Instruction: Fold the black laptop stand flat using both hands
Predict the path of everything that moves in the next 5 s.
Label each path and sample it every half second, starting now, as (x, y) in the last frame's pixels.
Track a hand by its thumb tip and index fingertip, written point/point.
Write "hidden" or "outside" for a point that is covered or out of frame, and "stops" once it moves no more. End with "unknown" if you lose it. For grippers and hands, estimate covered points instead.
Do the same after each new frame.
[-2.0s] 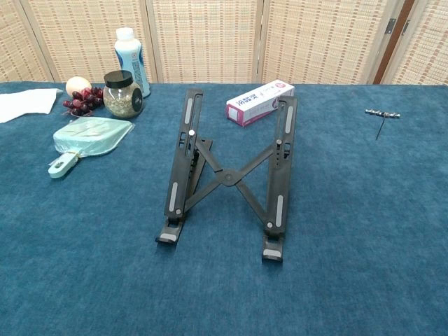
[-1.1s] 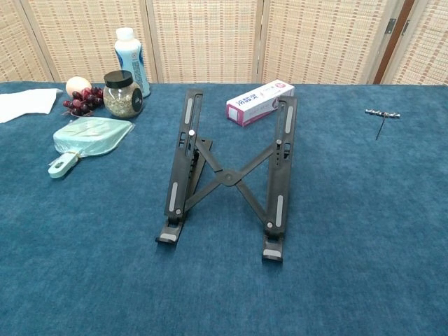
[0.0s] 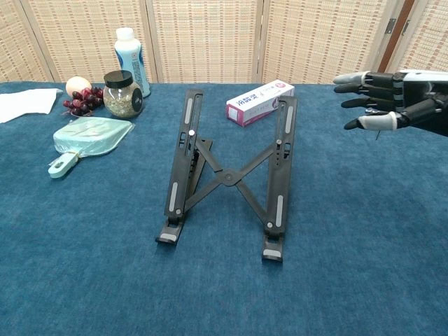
black folding laptop stand: (228, 174) (228, 174) (223, 174) (206, 180) (197, 187) (189, 197) (190, 197) (190, 197) (191, 197) (186, 201) (185, 201)
right robot hand: (345, 127)/(334, 81) (305, 129)/(292, 83) (287, 124)/(270, 80) (293, 142)/(252, 74) (303, 172)/(239, 77) (309, 211)/(221, 92) (312, 175)/(243, 71) (265, 188)/(211, 105) (254, 227)/(205, 145) (252, 240)/(211, 163) (259, 213)/(227, 151)

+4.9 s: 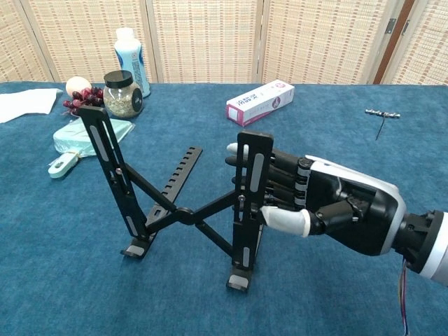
black folding laptop stand: (186, 201) (185, 204) (187, 205) (188, 206) (188, 206) (188, 206) (188, 206) (181, 208) (177, 209) stops
left robot hand: outside outside outside (0, 161)/(34, 127) (20, 162)/(67, 122) (56, 162)/(118, 127) (87, 164)/(153, 141) (94, 176)/(162, 157) (75, 154)/(142, 134) (20, 104)/(87, 80) (0, 86)/(69, 62)
right robot hand: (260, 212)/(227, 148) (254, 217)/(225, 165) (266, 210)/(234, 161) (315, 163)/(272, 109) (379, 91)/(322, 34) (407, 64)/(347, 9) (413, 73)/(355, 18) (419, 77)/(362, 23) (390, 124)/(334, 62) (321, 212)/(267, 126) (229, 207)/(203, 127)

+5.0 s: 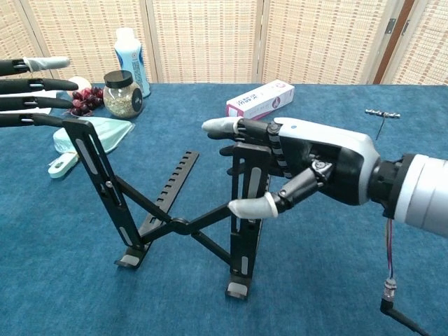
black folding laptop stand: (177, 209) (195, 192) (201, 210) (204, 217) stops
left robot hand: (0, 86)/(69, 62) (0, 87)/(63, 57) (23, 122)/(72, 69) (49, 159)/(92, 92) (81, 186)/(121, 117) (110, 200)/(148, 132) (122, 206)/(157, 141) (131, 210)/(162, 147) (136, 213)/(165, 149) (141, 216)/(169, 152) (147, 218)/(174, 155)
right robot hand: (229, 207)/(203, 127) (251, 142)/(249, 84) (307, 148)/(284, 75) (326, 169)/(290, 95) (311, 186)/(274, 114) (294, 187)/(256, 119) (289, 190)/(252, 124) (287, 193)/(250, 128) (281, 195)/(248, 130) (273, 196)/(244, 130) (266, 193)/(239, 128)

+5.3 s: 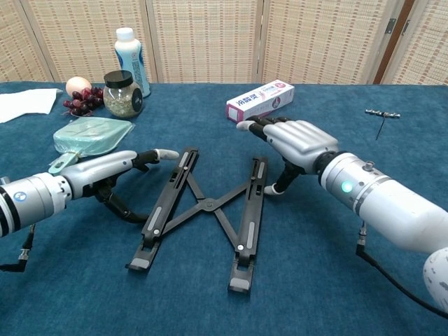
black folding laptop stand: (206, 216) (205, 218) (202, 220) (203, 224) (203, 225) (203, 225) (203, 225) (203, 225) (200, 224) (187, 219) (183, 219)
left robot hand: (151, 218)/(178, 155) (158, 222)/(187, 158) (165, 226)/(195, 162) (167, 230)/(200, 165) (131, 206)/(162, 140) (93, 187)/(119, 120) (58, 171)/(78, 104) (52, 168)/(71, 102) (49, 166)/(66, 97) (47, 165)/(64, 97) (45, 165)/(63, 96)
right robot hand: (263, 190)/(237, 126) (253, 188)/(228, 124) (240, 185)/(216, 120) (234, 184)/(211, 118) (247, 172)/(207, 106) (252, 191)/(192, 143) (254, 219)/(173, 192) (244, 229)/(164, 207) (234, 229)/(158, 207) (214, 218)/(156, 200) (203, 211)/(162, 202)

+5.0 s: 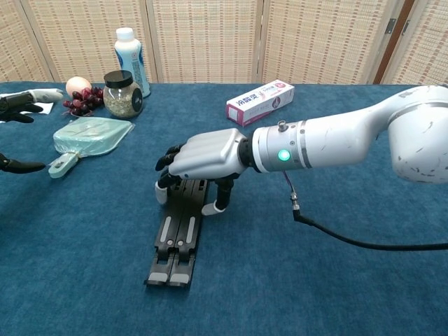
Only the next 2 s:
left robot hand: (45, 165)/(63, 96) (46, 163)/(63, 94) (42, 158)/(61, 87) (18, 149)/(38, 71) outside
right robot hand: (203, 211)/(162, 202) (204, 209)/(158, 195) (240, 167)/(187, 132) (356, 105)/(317, 54) outside

